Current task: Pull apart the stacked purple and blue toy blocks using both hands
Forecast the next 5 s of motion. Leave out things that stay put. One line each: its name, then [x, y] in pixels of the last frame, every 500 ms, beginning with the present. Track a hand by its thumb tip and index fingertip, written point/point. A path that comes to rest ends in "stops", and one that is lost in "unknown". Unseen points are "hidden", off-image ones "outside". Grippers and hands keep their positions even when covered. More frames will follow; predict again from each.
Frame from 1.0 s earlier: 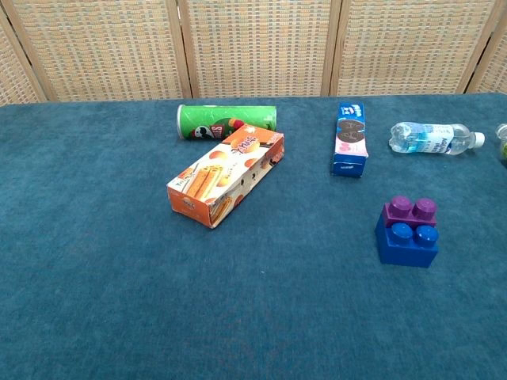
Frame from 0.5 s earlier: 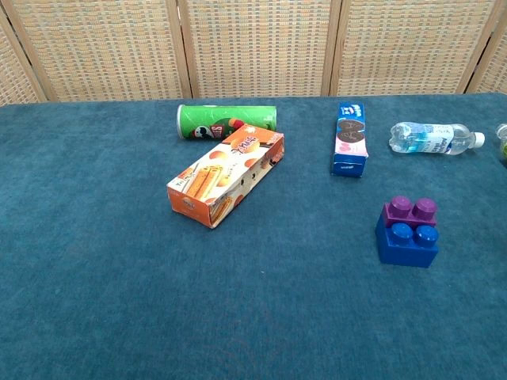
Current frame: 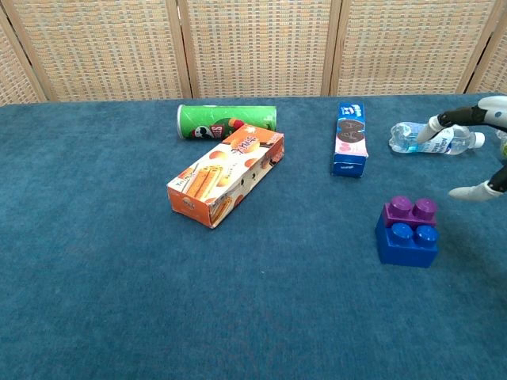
purple toy block: [410, 214] [410, 214] [410, 214] [408, 215] [383, 168] [307, 82] [236, 74] [219, 82] [216, 84] [221, 81] [269, 61]
blue toy block: [406, 239] [406, 239] [406, 239] [406, 239] [374, 196] [291, 112] [215, 98] [196, 107] [194, 108] [201, 107] [127, 101]
left robot hand: outside outside outside outside outside outside [99, 116]/[121, 28] [150, 120]/[173, 43] [180, 126]/[196, 74] [193, 121]/[197, 77] [116, 114]/[120, 73]
right robot hand: [450, 193]/[418, 141] [426, 212]/[406, 181] [417, 218]/[403, 198] [413, 218]/[402, 201] [388, 175]/[379, 153] [314, 90]/[313, 66] [242, 78]/[245, 65] [224, 87]/[228, 75] [221, 89]/[225, 77] [227, 85]/[229, 74] [274, 61]/[278, 50]

